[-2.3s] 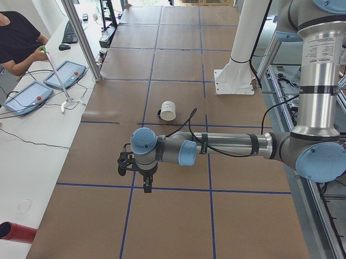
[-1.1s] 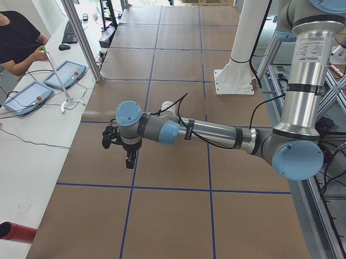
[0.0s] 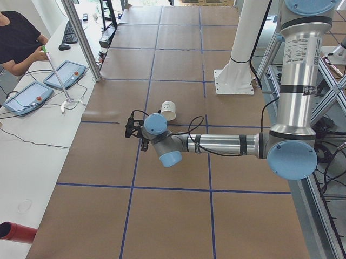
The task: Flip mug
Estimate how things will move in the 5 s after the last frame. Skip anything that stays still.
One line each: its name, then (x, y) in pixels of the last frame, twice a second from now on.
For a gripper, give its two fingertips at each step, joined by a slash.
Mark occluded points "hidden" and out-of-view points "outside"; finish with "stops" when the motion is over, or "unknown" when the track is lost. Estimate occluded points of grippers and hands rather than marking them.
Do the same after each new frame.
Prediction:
robot's left gripper: (143, 145)/(146, 129) (151, 141)/(153, 125) (156, 131)/(157, 115) (158, 120)/(158, 105) (162, 117)/(162, 103) (162, 118)/(162, 104) (163, 116)/(163, 102) (165, 113)/(165, 100) (167, 112)/(167, 99) stops

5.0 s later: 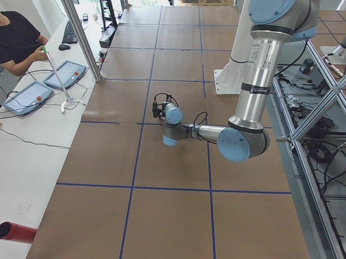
white mug with black handle: (168, 111) (168, 109) (168, 108) (168, 106) (168, 105) hidden hidden hidden (166, 65) stops
robot's left gripper: (168, 110)/(168, 99) (168, 108)/(168, 98) (168, 106)/(168, 98) (170, 103)/(170, 98) (171, 98)/(171, 97) (173, 93)/(173, 92) (171, 80)/(171, 79) (168, 66)/(168, 65) (167, 58)/(167, 57) (169, 58)/(169, 57) (170, 61)/(170, 60)

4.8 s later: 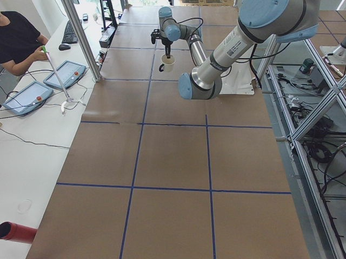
white mug with black handle: (168, 63) (170, 67) (173, 71) (175, 74) stops
robot's left gripper: (169, 59)/(169, 59) (175, 66)/(175, 65) (177, 69)/(177, 68) (177, 70)/(177, 69) (177, 71)/(177, 70) (176, 72)/(178, 66) (172, 67)/(174, 59) (165, 65)/(168, 56) (150, 76)/(156, 67) (136, 95)/(144, 86) (120, 123)/(129, 112)

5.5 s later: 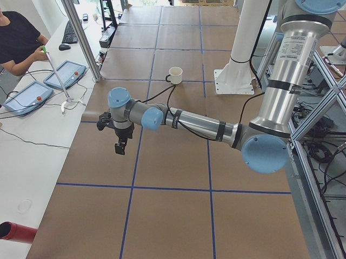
robot's left gripper: (123, 153)/(130, 139) (137, 177)/(142, 160) (142, 186)/(145, 167) stops

